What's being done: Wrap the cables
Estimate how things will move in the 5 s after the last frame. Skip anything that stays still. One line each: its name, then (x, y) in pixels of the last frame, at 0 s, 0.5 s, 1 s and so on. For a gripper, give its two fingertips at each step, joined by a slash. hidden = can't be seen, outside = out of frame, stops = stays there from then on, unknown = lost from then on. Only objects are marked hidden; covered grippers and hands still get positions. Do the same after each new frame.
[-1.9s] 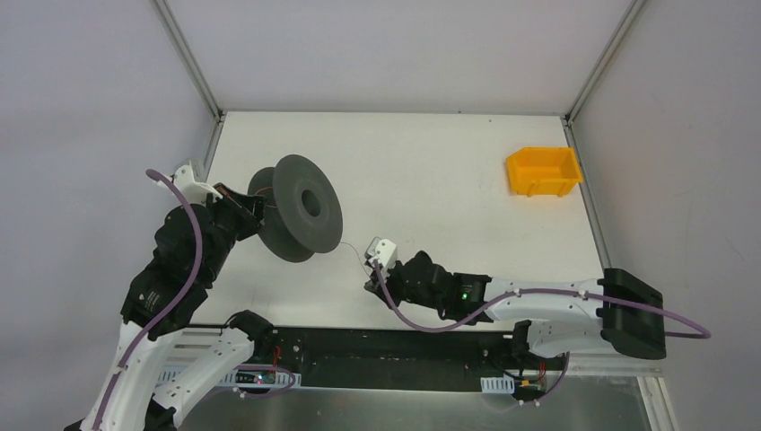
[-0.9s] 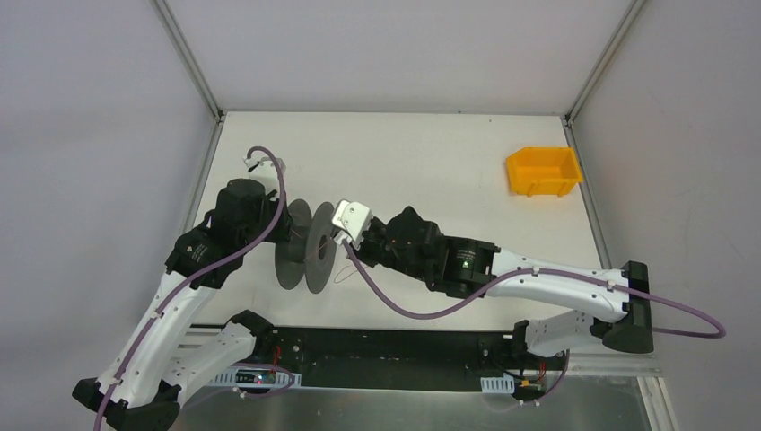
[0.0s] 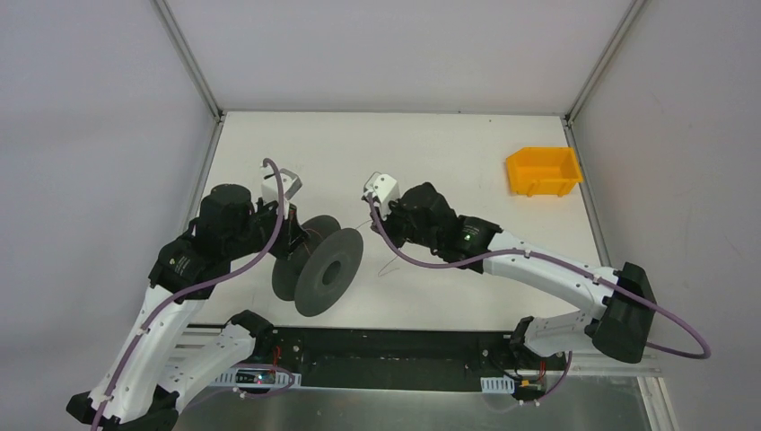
dark grey spool: (317, 264) (317, 251) (314, 237) (310, 224) (306, 213) (308, 211) (309, 204) (308, 201) (306, 197) (306, 193) (307, 187)
thin red cable: (354, 236) (349, 240) (337, 238) (323, 236) (307, 227) (300, 228) (293, 215) (292, 211) (290, 207) (292, 203) (293, 198)
robot's left gripper: (309, 234)/(309, 234) (307, 224)/(307, 224) (287, 211)/(287, 211) (279, 202)/(279, 202) (272, 195)/(272, 195) (274, 194)/(274, 194) (275, 188)/(275, 188) (274, 186)/(274, 186) (267, 182)/(267, 182) (272, 179)/(272, 179) (270, 173)/(270, 173)
robot's right gripper: (372, 226)/(372, 225) (375, 241)/(376, 241) (368, 249)/(370, 247) (355, 262)/(356, 260) (353, 274)/(354, 274) (354, 265)/(365, 250) (329, 256)/(344, 238) (327, 230)/(343, 217) (340, 249)/(340, 249) (342, 257)/(355, 243) (318, 241)/(334, 226)

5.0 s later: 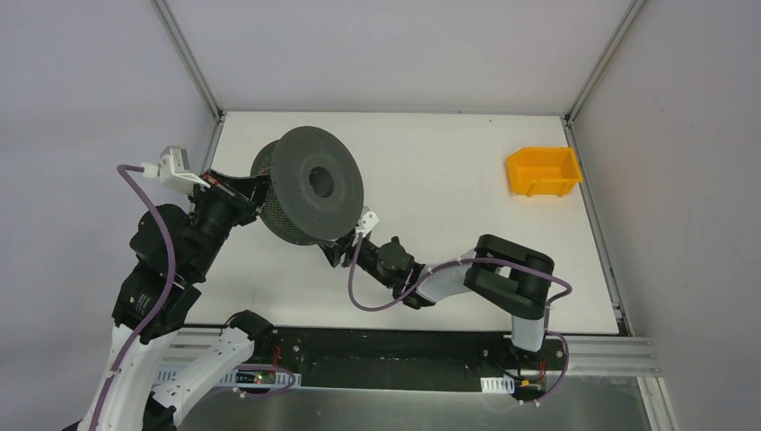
dark grey spool: (307, 187) (303, 187) (303, 207) (303, 228) (312, 249) (325, 267) (337, 268) (338, 271) stops
thin red cable: (293, 198) (295, 200) (298, 214) (301, 228) (310, 241) (324, 249) (342, 250) (344, 252) stops
robot's left gripper: (270, 173)/(270, 173) (268, 172)/(268, 172) (281, 180)/(281, 180) (281, 200)/(281, 200) (301, 220)/(301, 220) (321, 235)/(321, 235) (336, 239)/(336, 239) (340, 242)/(340, 242) stops
robot's right gripper: (318, 237)/(330, 227) (329, 253)/(329, 253) (329, 268)/(329, 268) (322, 252)/(322, 252) (322, 226)/(322, 226) (339, 222)/(339, 222) (358, 245)/(358, 245) (367, 254)/(368, 252) (373, 261)/(374, 257) (376, 264)/(377, 256) (383, 265)/(385, 256)

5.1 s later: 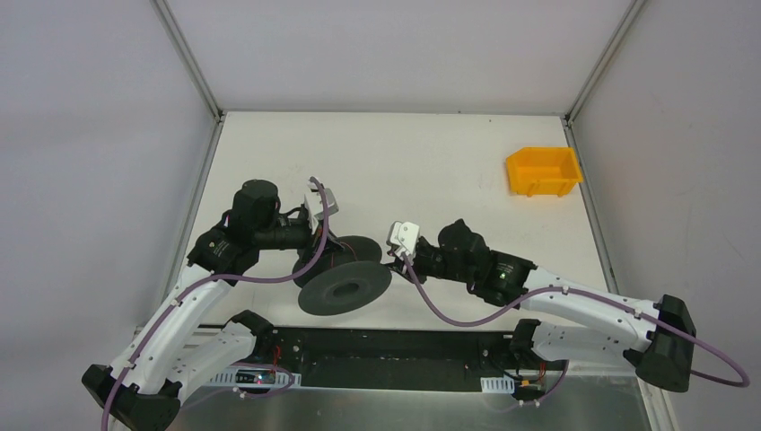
robot's left gripper: (345, 244)/(345, 244) (346, 244)/(346, 244) (346, 249)/(346, 249) (349, 251)/(349, 251) (350, 250)/(350, 250) (350, 247)/(350, 247) (351, 242)/(351, 242) (355, 234)/(355, 234) stops
robot's right gripper: (384, 265)/(387, 255) (399, 268)/(406, 248) (415, 273)/(421, 249) (403, 276)/(406, 254) (395, 278)/(396, 268) (396, 276)/(396, 276) (390, 280)/(390, 280) (383, 273)/(383, 273) (380, 267)/(380, 267) (388, 263)/(391, 260) (412, 257)/(421, 247)

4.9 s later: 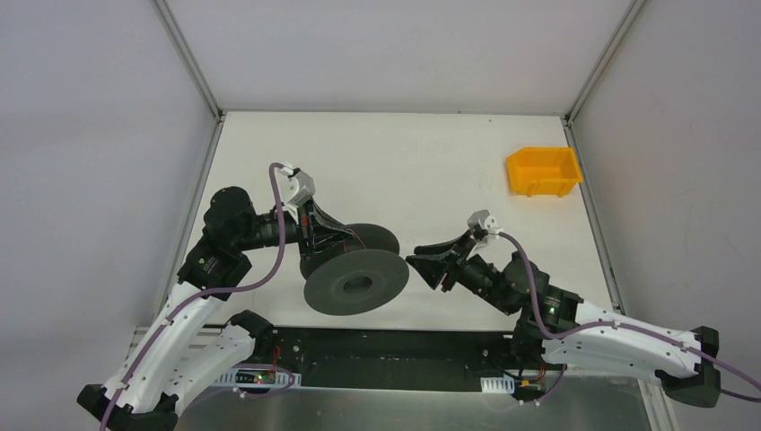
dark grey spool: (354, 269) (352, 272) (352, 274) (353, 275) (359, 278) (370, 280) (378, 278) (391, 265) (400, 251) (394, 233) (389, 218)
thin red cable: (353, 246) (353, 248) (354, 250) (354, 251) (359, 254) (367, 256) (373, 256) (390, 252) (400, 244) (395, 230) (389, 218)
robot's left gripper: (354, 230)/(354, 230) (354, 234)/(354, 234) (353, 235)/(353, 235) (354, 236)/(354, 236) (357, 241)/(357, 241) (355, 241)/(355, 243) (352, 241)/(353, 247) (334, 228)/(341, 238) (303, 224)/(316, 233) (296, 237)/(310, 245) (297, 237)/(311, 246)
robot's right gripper: (407, 256)/(414, 249) (404, 278)/(416, 249) (380, 286)/(389, 258) (378, 283)/(381, 267) (379, 272)/(379, 272) (393, 267)/(393, 267) (400, 264)/(400, 264) (406, 251)/(406, 251) (410, 233)/(410, 233) (407, 213)/(407, 213) (403, 195)/(403, 196)

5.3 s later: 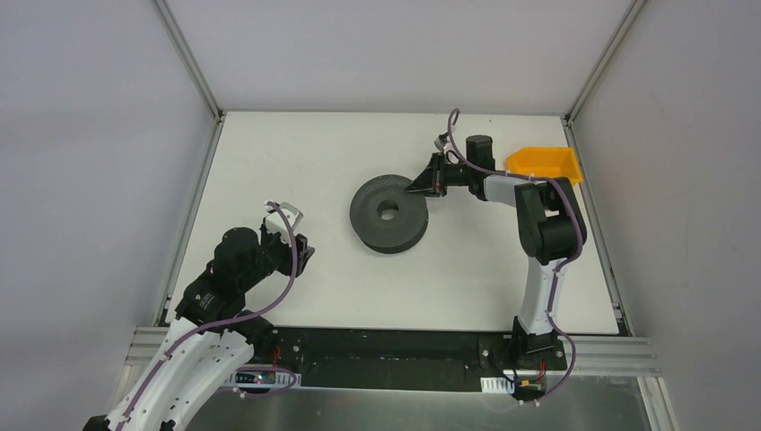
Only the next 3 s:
dark grey spool: (389, 214) (397, 212) (406, 210) stops
thin red cable: (389, 214) (397, 212) (406, 210) stops
robot's left gripper: (298, 238)/(312, 246) (298, 238)/(313, 247) (298, 238)/(314, 248) (291, 236)/(321, 255) (268, 228)/(304, 239) (261, 227)/(298, 238) unknown
robot's right gripper: (406, 189)/(407, 190) (418, 175)/(424, 187) (433, 172)/(449, 190) (463, 172)/(492, 186) (473, 227)/(503, 238) (474, 236)/(503, 246) unknown

